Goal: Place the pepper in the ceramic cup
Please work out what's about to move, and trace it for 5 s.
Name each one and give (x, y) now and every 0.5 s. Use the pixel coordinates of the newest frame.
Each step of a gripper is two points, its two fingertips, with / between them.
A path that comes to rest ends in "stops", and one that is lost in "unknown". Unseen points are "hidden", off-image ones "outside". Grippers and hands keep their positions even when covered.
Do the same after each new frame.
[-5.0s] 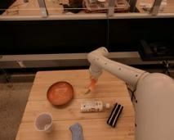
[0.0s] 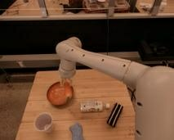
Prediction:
orange pepper: (68, 90) (66, 92) (64, 94) (62, 96) (60, 98) (58, 100) (56, 102) (54, 104) (52, 106) (50, 108) (48, 111)
robot's right gripper: (67, 86)/(65, 86) (63, 88)/(61, 88) (58, 90)/(56, 91) (56, 93)/(54, 94) (53, 95)/(51, 95) (50, 97)/(48, 98) (48, 99)/(46, 100) (47, 101)/(45, 102) (46, 103)/(44, 104) (45, 104)/(43, 105) (44, 106)/(42, 107)

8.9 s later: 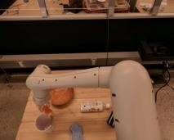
orange pepper: (47, 111) (47, 111) (47, 111) (54, 109) (55, 107) (46, 108) (40, 111) (39, 113) (40, 116) (41, 117) (42, 119)
robot's right gripper: (44, 109)/(42, 110) (44, 110)/(42, 111) (44, 110)/(42, 111) (49, 106)/(47, 107) (49, 102)/(48, 103) (38, 104)/(37, 105) (30, 107)/(29, 108) (30, 109)/(29, 110) (32, 112)/(30, 114) (38, 109)/(26, 120) (41, 106)/(22, 124)

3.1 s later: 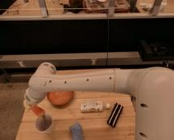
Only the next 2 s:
orange pepper: (38, 111) (39, 113) (41, 117) (42, 118) (42, 120)
robot's right gripper: (30, 107)/(29, 108) (30, 109)/(29, 110) (33, 112)/(30, 115) (39, 108)/(24, 121) (41, 106)/(22, 124)

